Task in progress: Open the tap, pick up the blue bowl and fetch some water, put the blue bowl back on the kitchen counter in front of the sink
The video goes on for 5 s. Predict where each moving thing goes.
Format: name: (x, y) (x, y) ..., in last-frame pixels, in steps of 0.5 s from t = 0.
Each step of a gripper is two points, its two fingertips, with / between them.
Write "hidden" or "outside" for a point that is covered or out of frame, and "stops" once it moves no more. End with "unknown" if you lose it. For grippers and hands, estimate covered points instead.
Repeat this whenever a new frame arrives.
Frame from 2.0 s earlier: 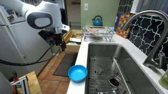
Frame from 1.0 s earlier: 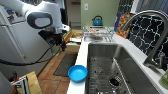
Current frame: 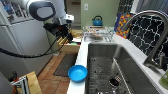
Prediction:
gripper: (71, 43)/(64, 39) (70, 43)/(64, 39) (70, 43)/(64, 39) (86, 31)/(78, 29) (97, 27)/(89, 26) (106, 34)/(98, 31) (130, 46)/(121, 40) (135, 48)/(126, 41) (147, 55)/(137, 47) (147, 55)/(138, 48) (149, 55)/(139, 47)

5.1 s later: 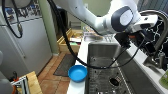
gripper: (151, 56)/(141, 48) (163, 59)/(151, 51) outside/(158, 54) outside/(160, 55) outside/(161, 58) outside/(162, 59) (160, 64)/(151, 57) (136, 61)/(130, 56) (128, 63)/(122, 58) (112, 58)/(109, 54) (94, 56)/(91, 50)

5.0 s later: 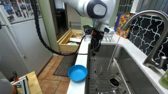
blue bowl: (78, 73) (78, 73) (78, 73) (78, 73) (78, 74) (83, 72) (93, 65) (101, 58) (106, 54) (109, 50) (111, 48)
gripper: (94, 56)/(91, 50) (82, 62)/(81, 55) (81, 66)/(81, 58) (78, 71)/(79, 62) (78, 71)/(78, 66) (82, 67)/(82, 66) (89, 60)/(89, 59) (95, 55)/(95, 55) (99, 53)/(99, 53) (104, 49)/(103, 49) (105, 48)/(105, 48)

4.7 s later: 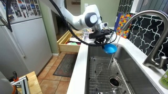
blue bowl: (110, 49) (111, 47) (111, 47) (108, 48) (102, 46) (93, 49) (87, 50) (84, 51) (82, 52) stops
gripper: (104, 49)/(104, 49) (106, 47)/(105, 47) (106, 47)/(106, 48) (102, 48)/(101, 48) (96, 45)/(96, 45) (88, 47)/(88, 47) (83, 47)/(83, 47) (80, 49)/(80, 48) (79, 49)/(79, 49) (80, 49)/(79, 48) (83, 46)/(79, 45)

